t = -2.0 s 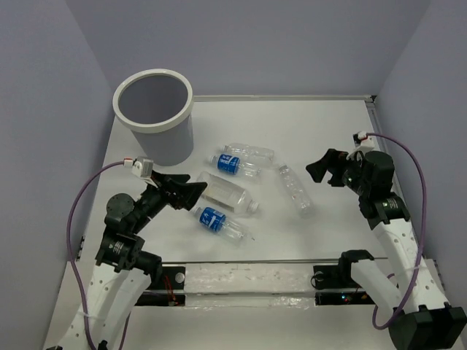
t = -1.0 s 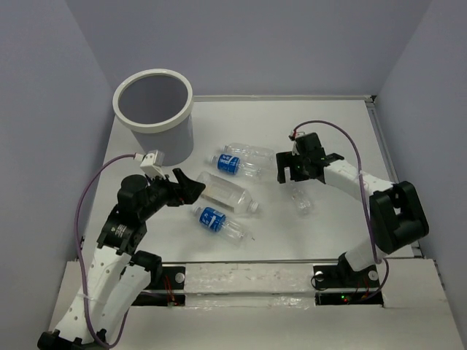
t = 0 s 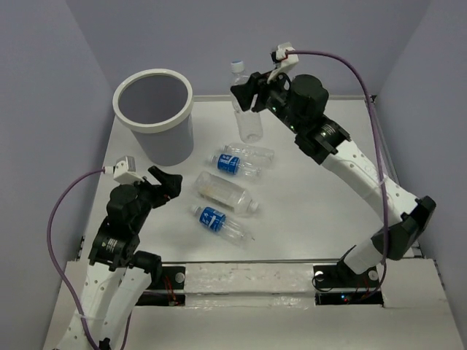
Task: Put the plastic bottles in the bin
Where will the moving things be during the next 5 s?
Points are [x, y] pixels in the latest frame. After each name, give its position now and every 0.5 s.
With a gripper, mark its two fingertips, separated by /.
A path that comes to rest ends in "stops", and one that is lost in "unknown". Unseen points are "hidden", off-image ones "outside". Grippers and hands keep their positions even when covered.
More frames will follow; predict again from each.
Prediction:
clear bottle with blue-topped cap: [246, 103] [180, 65] [169, 91] [159, 122] [155, 134] [155, 134] [155, 134] [155, 134] [155, 134] hidden [155, 134]
bottle with blue label: [220, 223] [220, 223] [220, 223] [220, 223] [220, 223] [220, 223] [220, 225] [213, 226] [189, 181] [173, 114] [141, 90]
robot's left gripper: [160, 185]/[180, 176] [178, 208]/[195, 197] [184, 218]/[202, 207] [188, 227]/[204, 214] [193, 225]/[208, 210] [202, 225]/[219, 210] [203, 219]/[213, 210] [197, 221]/[208, 212] [164, 173]/[177, 163] [144, 107]/[160, 94] [109, 87]/[125, 72]
robot's right gripper: [234, 84]/[249, 79] [175, 48]/[188, 44] [157, 65]/[178, 59] [183, 98]/[202, 87] [229, 168]/[245, 154] [239, 190]/[254, 175] [240, 198]/[255, 184] [233, 200]/[249, 187] [231, 203]/[246, 188] [222, 205]/[235, 187] [223, 209]/[234, 193]

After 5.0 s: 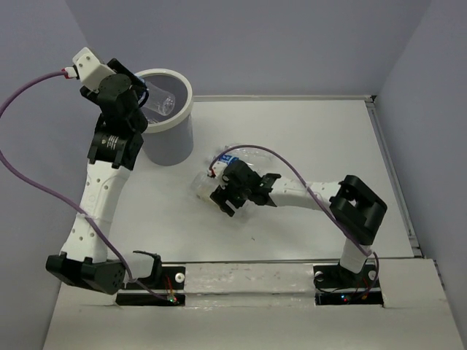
bottle with blue label: [141, 90] [134, 88] [162, 123] [158, 124] [157, 124] stops
large square clear bottle: [222, 195] [223, 188] [217, 160] [172, 101] [154, 78] [155, 85] [158, 94] [161, 104] stops
bottle with blue label: [236, 166] [236, 166] [236, 166] [236, 166] [236, 166] [236, 166] [236, 166] [236, 166] [235, 167] [233, 170] [218, 177]
robot's left gripper: [109, 87]/[125, 72] [111, 82]/[127, 71] [112, 76]/[138, 58] [108, 140]/[133, 127] [147, 182]/[169, 174] [151, 181]/[173, 173] [178, 181]/[195, 171] [212, 175]/[228, 161] [217, 166]/[233, 151] [218, 166]/[230, 155] [202, 174]/[216, 164]
robot's right gripper: [223, 209]/[234, 193] [226, 205]/[239, 188] [218, 180]/[232, 162] [171, 124]/[189, 107] [146, 84]/[165, 70] [147, 97]/[166, 81] [196, 111]/[211, 97] [266, 132]/[284, 123] [262, 148]/[277, 138] [257, 150]/[270, 140] [242, 151]/[253, 139]

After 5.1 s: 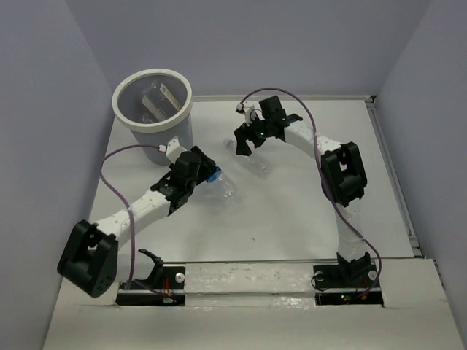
bottle with blue label: [215, 178] [170, 117] [145, 100] [137, 104] [139, 117] [139, 118] [139, 119] [140, 120] [142, 125] [147, 127] [148, 128]
clear bottle with white cap: [248, 158] [248, 160] [256, 155] [257, 143] [246, 125] [213, 103] [187, 79] [176, 82] [171, 92] stops
robot's left gripper: [199, 171]/[213, 162] [147, 111]/[165, 100] [105, 75]/[123, 63] [122, 100]/[139, 92] [116, 91]/[141, 75] [118, 139]/[142, 125] [117, 174]/[141, 163] [121, 177]/[144, 167] [117, 178]/[141, 166] [114, 178]/[137, 164] [123, 175]/[147, 164]
robot's right gripper: [238, 153]/[249, 140] [234, 159]/[243, 152] [241, 151]/[251, 143] [241, 135]/[251, 126] [234, 118]/[244, 109] [193, 98]/[203, 87] [166, 67]/[179, 58] [160, 70]/[174, 64] [155, 88]/[175, 79] [164, 101]/[185, 87] [247, 147]/[247, 147]

